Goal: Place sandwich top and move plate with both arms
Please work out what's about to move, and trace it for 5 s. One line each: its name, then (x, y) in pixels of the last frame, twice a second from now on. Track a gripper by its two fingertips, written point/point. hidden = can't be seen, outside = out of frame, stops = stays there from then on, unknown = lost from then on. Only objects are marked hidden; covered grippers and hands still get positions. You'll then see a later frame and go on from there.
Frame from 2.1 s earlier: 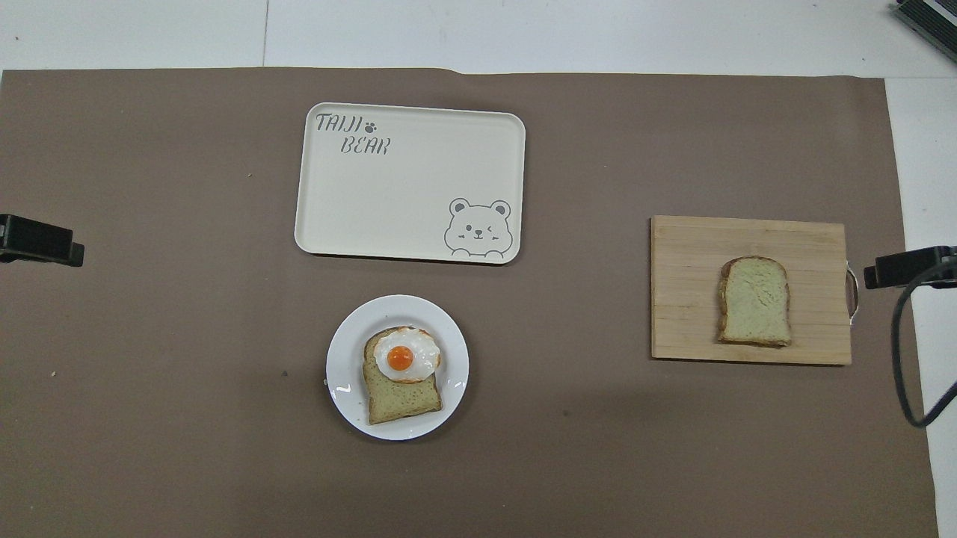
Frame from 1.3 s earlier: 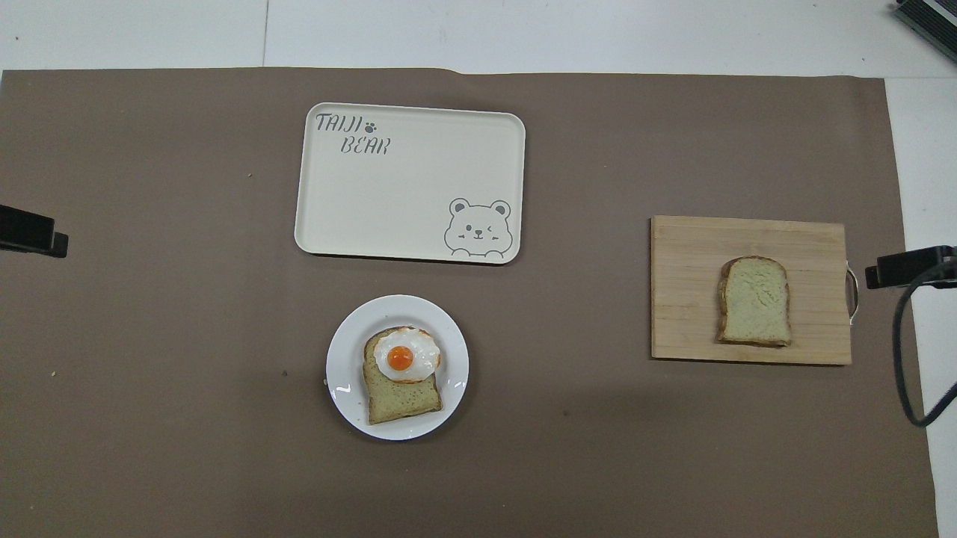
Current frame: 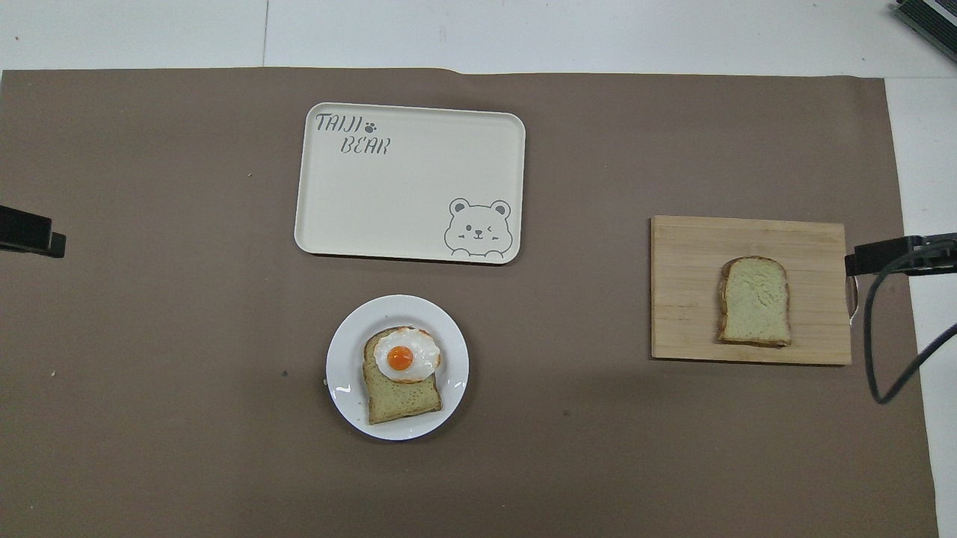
plain bread slice: (754, 302) (754, 302) (754, 302) (754, 302) (754, 302) (754, 302) (754, 302) (743, 295) (705, 286) (643, 293) (522, 317)
robot's right gripper: (935, 262)/(852, 264) (871, 244)/(800, 244) (823, 239)/(764, 237) (812, 254)/(759, 255) (803, 276)/(754, 275) (796, 282)/(757, 281) (783, 281)/(772, 281) (768, 269)/(766, 269) (726, 261)/(724, 261) (614, 278)/(611, 278) (516, 310)/(514, 310)

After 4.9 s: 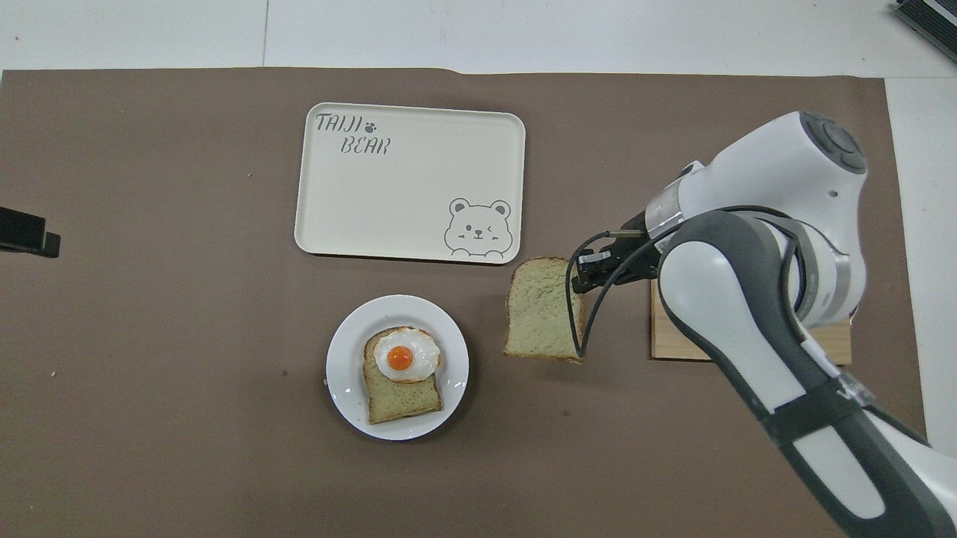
plain bread slice: (544, 309) (406, 359) (385, 374) (398, 371) (399, 359) stops
robot's left gripper: (45, 249)/outside (45, 249)/outside (45, 249)/outside (45, 249)/outside (45, 249)/outside (45, 249)/outside (45, 249)/outside (46, 263)/outside (103, 279)/(21, 281) (232, 307)/(175, 312) (277, 334)/(237, 332)
robot's right gripper: (530, 305)/(528, 305) (442, 332)/(439, 333) (410, 350)/(408, 350) (424, 345)/(422, 345) (426, 334)/(423, 335) (463, 313)/(428, 324) (543, 241)/(490, 256) (619, 223)/(559, 240) (689, 229)/(616, 245) (761, 224)/(681, 234) (908, 237)/(820, 233)

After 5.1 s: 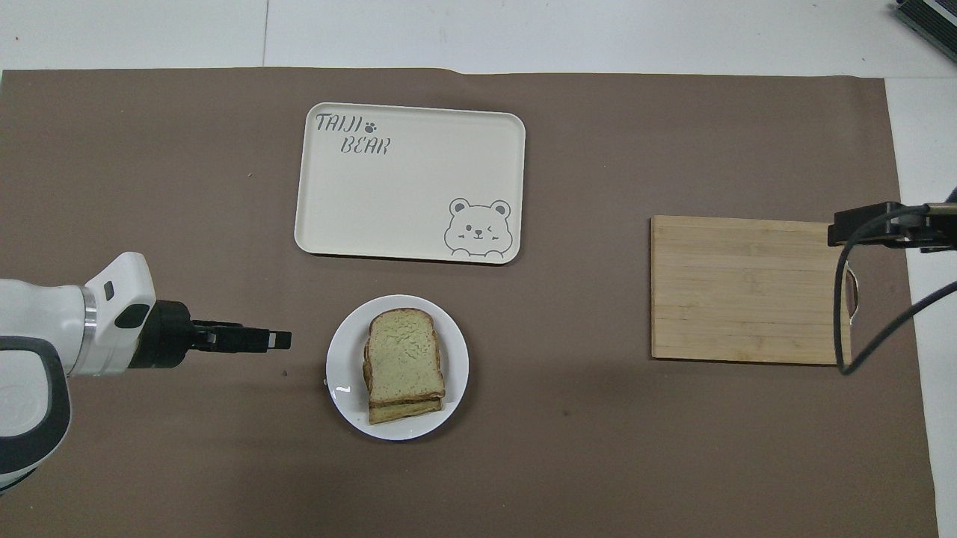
plain bread slice: (405, 357) (405, 357) (405, 357) (405, 357) (407, 357) (412, 356) (413, 356) (401, 334) (386, 241) (366, 178) (396, 161)
round white plate: (398, 368) (398, 368) (398, 368) (398, 368) (399, 368) (403, 368) (404, 368) (392, 346) (379, 255) (360, 193) (390, 175)
bread slice with egg topping: (402, 377) (402, 377) (402, 377) (402, 377) (403, 376) (408, 375) (408, 375) (397, 355) (385, 265) (367, 202) (396, 184)
robot's left gripper: (280, 336)/(242, 334) (296, 342)/(269, 339) (309, 334)/(286, 334) (342, 343)/(320, 343) (346, 350)/(338, 350) (351, 353)/(350, 352) (351, 352)/(349, 352) (338, 340)/(338, 340) (322, 258)/(321, 258) (297, 192)/(296, 193) (334, 172)/(333, 173)
robot's right gripper: (919, 240)/(831, 234) outside/(883, 251) outside/(879, 265) outside/(878, 269) stops

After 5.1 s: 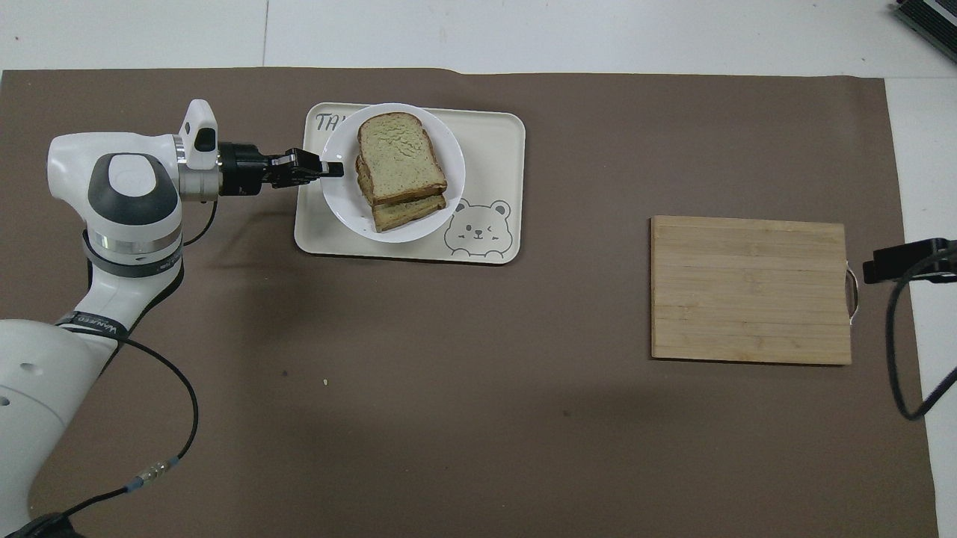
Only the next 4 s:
plain bread slice: (399, 158) (406, 153) (416, 157) stops
round white plate: (393, 173) (398, 166) (409, 170) stops
bread slice with egg topping: (399, 182) (405, 175) (414, 179) stops
robot's left gripper: (335, 172)/(334, 173) (341, 165)/(340, 165) (360, 167)/(359, 168) (359, 172)/(358, 173) (361, 171)/(346, 179) (338, 167)/(305, 173) (287, 161)/(232, 159) (177, 208)/(100, 194) (47, 314)/outside

